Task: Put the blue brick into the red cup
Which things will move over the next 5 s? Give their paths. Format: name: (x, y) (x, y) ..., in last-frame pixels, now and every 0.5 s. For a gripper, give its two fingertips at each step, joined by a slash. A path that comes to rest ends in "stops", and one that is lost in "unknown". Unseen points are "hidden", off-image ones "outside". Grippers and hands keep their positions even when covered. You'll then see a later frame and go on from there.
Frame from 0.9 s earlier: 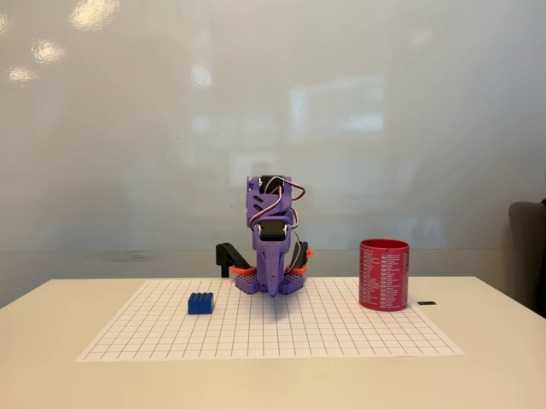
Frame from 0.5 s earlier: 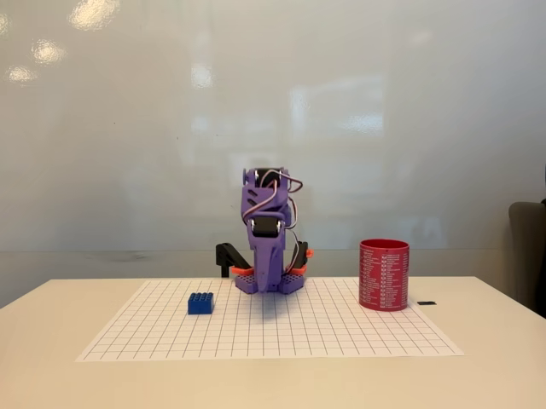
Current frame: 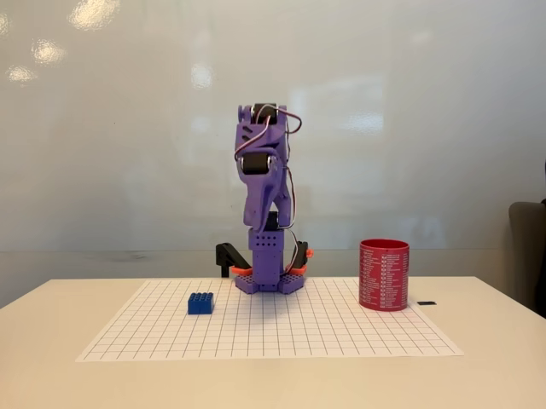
blue brick: (200, 303) (200, 303) (200, 303) (200, 303) (200, 303) (200, 303) (199, 298) (180, 256) (260, 202) (350, 196) (378, 217)
gripper: (259, 235)/(259, 235) (226, 247)/(226, 247) (205, 268)/(205, 268) (204, 288)/(204, 288) (218, 289)/(155, 297) (218, 291)/(140, 305) (214, 311)/(197, 313) (181, 278)/(163, 275) (259, 198)/(250, 183) (368, 206)/(374, 196) (383, 226)/(397, 219)

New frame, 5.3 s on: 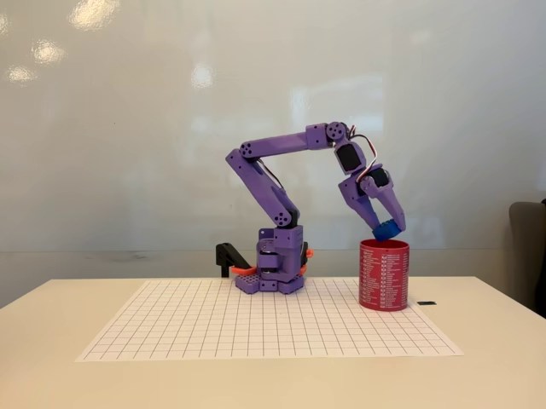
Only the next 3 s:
gripper: (387, 239)/(402, 235) (385, 242)/(424, 233) (387, 244)/(393, 243) (395, 235)/(395, 235) (262, 182)/(262, 182) (261, 187)/(261, 187) (277, 294)/(277, 294)

